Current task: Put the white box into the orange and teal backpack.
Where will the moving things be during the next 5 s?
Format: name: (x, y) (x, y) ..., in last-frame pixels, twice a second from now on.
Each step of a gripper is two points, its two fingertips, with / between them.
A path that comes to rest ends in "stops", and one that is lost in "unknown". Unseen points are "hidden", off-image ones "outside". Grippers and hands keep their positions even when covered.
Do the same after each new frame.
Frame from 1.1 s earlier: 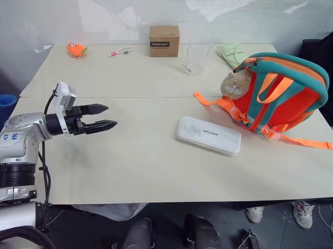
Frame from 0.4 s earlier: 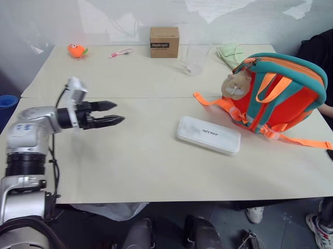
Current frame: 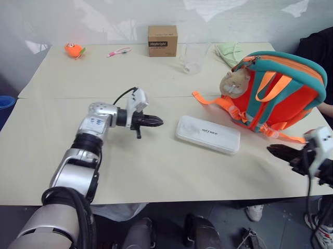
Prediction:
white plastic box: (209, 135) (210, 136) (211, 137) (211, 137) (206, 134) (184, 122) (161, 110) (142, 96) (146, 79) (166, 65) (177, 75)
orange and teal backpack: (277, 93) (277, 93) (277, 93) (277, 93) (276, 93) (274, 91) (271, 90) (268, 88) (257, 102) (249, 127) (254, 130)
beige plush keychain: (236, 85) (236, 85) (236, 85) (236, 85) (235, 84) (233, 83) (231, 82) (228, 81) (215, 97) (205, 127) (213, 131)
left gripper: (163, 123)/(162, 121) (176, 129)/(175, 128) (177, 136)/(176, 135) (174, 136)/(171, 137) (192, 133)/(187, 137) (168, 122)/(165, 126) (144, 112)/(142, 115) (129, 99)/(127, 102) (129, 86)/(127, 90) (140, 77)/(138, 79) (150, 87)/(147, 82)
right gripper: (266, 148)/(269, 146) (245, 144)/(247, 143) (242, 140)/(243, 139) (243, 138)/(245, 137) (241, 137)/(244, 136) (248, 127)/(261, 124) (256, 116)/(277, 112) (231, 107)/(249, 101) (224, 130)/(234, 121) (232, 166)/(237, 153) (245, 171)/(249, 157)

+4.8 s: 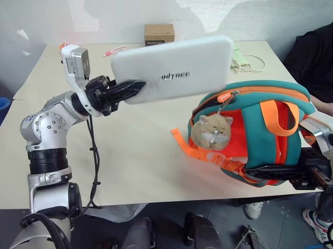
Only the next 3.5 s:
white plastic box: (173, 70) (183, 83) (189, 91) (204, 109) (238, 117) hidden hidden hidden
orange and teal backpack: (252, 131) (256, 130) (262, 132) (266, 134) (268, 132) (266, 130) (263, 128) (262, 128)
beige plush keychain: (211, 132) (216, 129) (220, 128) (219, 131) (214, 134) (212, 123) (211, 113) (205, 107)
left gripper: (146, 83)/(143, 80) (156, 93)/(153, 85) (163, 100)/(160, 89) (179, 116)/(178, 102) (213, 129)/(215, 113) (211, 127)/(212, 110) (210, 124)/(209, 107) (204, 120)/(203, 106)
right gripper: (245, 172)/(248, 157) (246, 170)/(250, 156) (250, 172)/(253, 158) (250, 172)/(253, 158) (236, 160)/(242, 147) (234, 158)/(240, 146) stops

